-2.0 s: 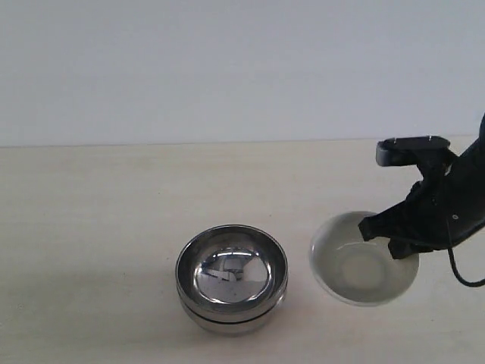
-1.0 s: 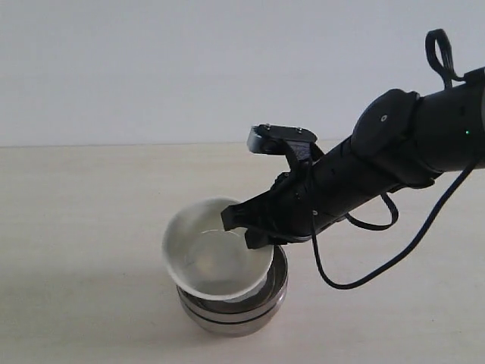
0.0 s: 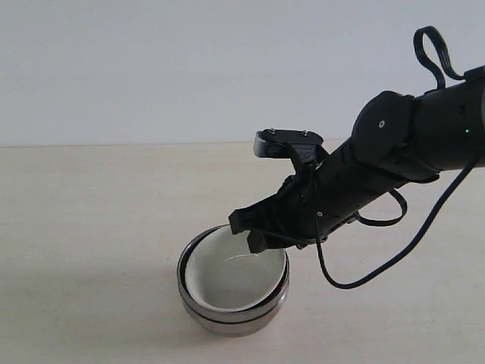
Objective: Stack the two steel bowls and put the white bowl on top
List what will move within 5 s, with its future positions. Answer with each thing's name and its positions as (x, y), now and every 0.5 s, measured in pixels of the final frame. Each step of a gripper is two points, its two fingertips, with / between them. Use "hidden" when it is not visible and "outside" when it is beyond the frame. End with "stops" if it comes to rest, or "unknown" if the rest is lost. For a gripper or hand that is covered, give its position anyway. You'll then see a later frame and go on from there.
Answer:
robot's right gripper: (247, 247)/(273, 244) (234, 200)/(261, 198) (263, 228)/(263, 228) (265, 247)/(266, 247) (261, 221)/(261, 221) (262, 238)/(262, 238) (179, 250)/(179, 250) (178, 274)/(178, 274) (227, 233)/(227, 233) (268, 280)/(269, 280) (258, 232)/(258, 232)

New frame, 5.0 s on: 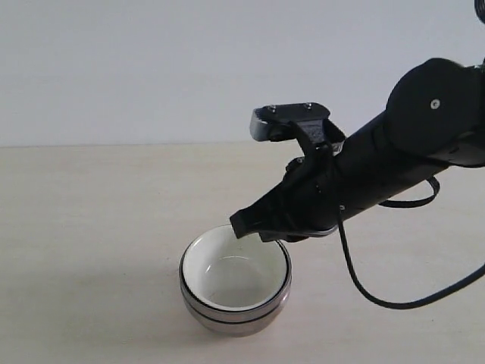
robot's right gripper: (258, 232)/(258, 232) (181, 243)/(181, 243) (172, 250)/(172, 250) (164, 219)/(164, 219) (239, 123)/(239, 123) outside outside stops

